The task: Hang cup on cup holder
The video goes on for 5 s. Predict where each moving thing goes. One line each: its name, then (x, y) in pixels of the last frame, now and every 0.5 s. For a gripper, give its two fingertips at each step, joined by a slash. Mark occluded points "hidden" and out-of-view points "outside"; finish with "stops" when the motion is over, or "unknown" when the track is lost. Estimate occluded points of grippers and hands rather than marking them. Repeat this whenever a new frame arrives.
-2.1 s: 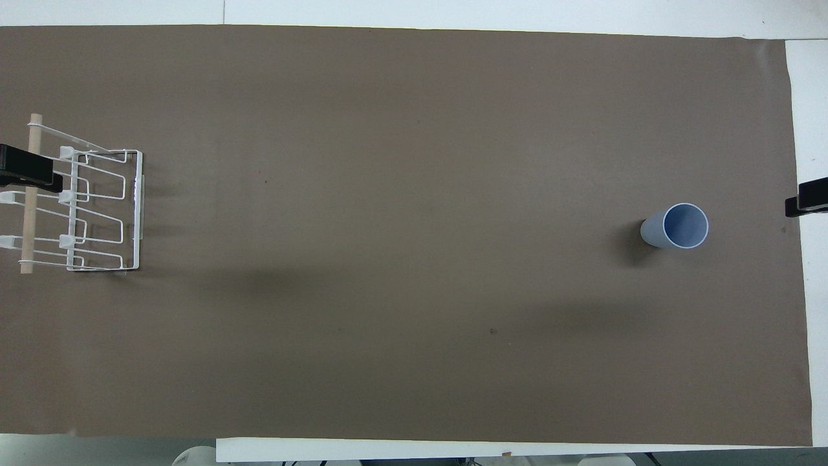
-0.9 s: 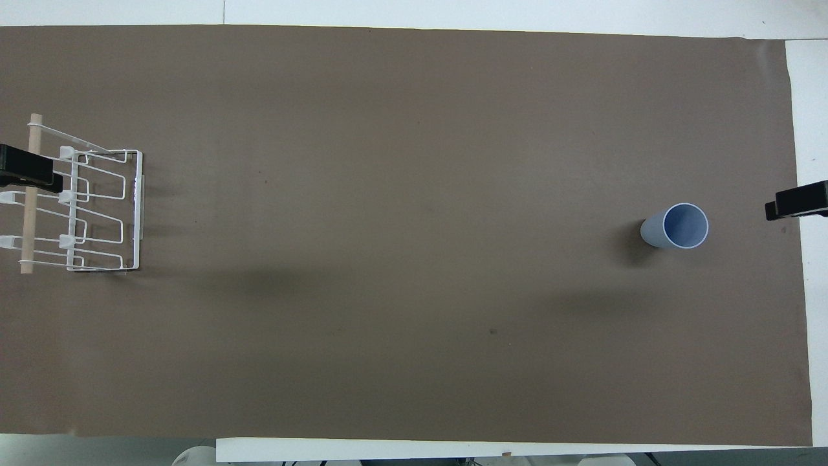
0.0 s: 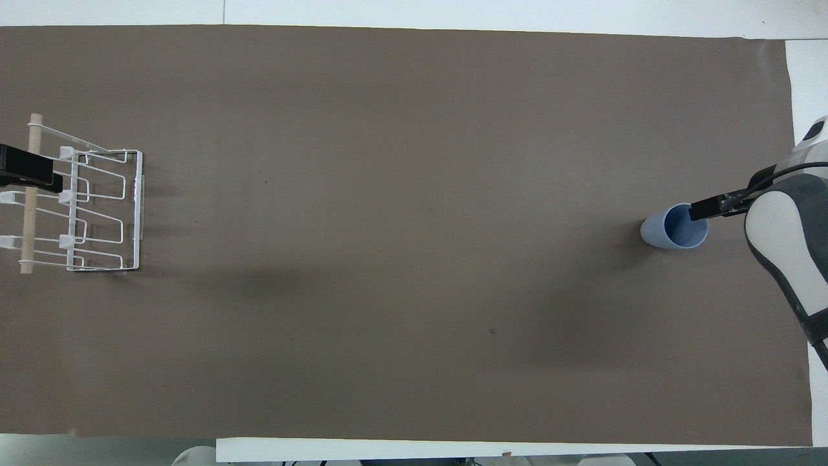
light blue cup: (675, 227) (675, 227) (661, 226) (593, 220) (479, 209) (374, 203) (320, 204) (325, 201) (326, 201) (321, 202) (303, 205)
robot's left gripper: (53, 183)/outside (54, 187)/outside (54, 202)/outside (88, 205)/(22, 230) (188, 170)/(158, 230) (245, 147)/(246, 220) (292, 164)/(294, 232) (302, 170)/(305, 232) (321, 180)/(320, 227) (321, 181)/(319, 228) (274, 183)/(269, 227)
robot's right gripper: (741, 206)/(692, 215) (717, 222)/(681, 230) (691, 228)/(689, 228) (623, 229)/(621, 229) (510, 222)/(509, 221) (385, 219)/(384, 218) (340, 221)/(338, 219) (343, 218)/(341, 217) (343, 218)/(341, 217) (347, 219)/(340, 212) (515, 189)/(487, 153)

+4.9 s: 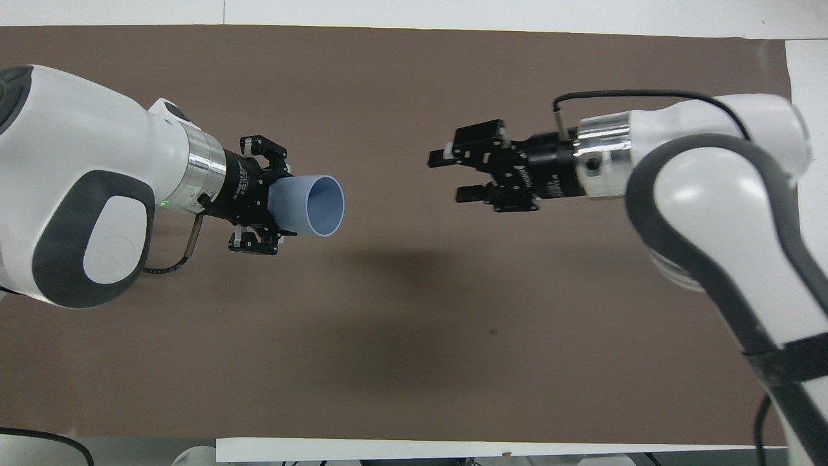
light blue cup: (303, 205) hidden hidden (47, 126) (24, 130) (39, 139) (48, 146) (93, 160) hidden (93, 160) (93, 160)
robot's left gripper: (295, 183)/(292, 229) (178, 174)/(170, 218) (105, 151)/(92, 191) (24, 103)/(15, 149) outside (12, 117)/(10, 161) (19, 126)/(17, 168) (5, 95)/(8, 155) outside outside (18, 120)/outside
robot's right gripper: (450, 195)/(427, 164) (646, 207)/(602, 181) (822, 204)/(744, 196) outside/(764, 198) stops

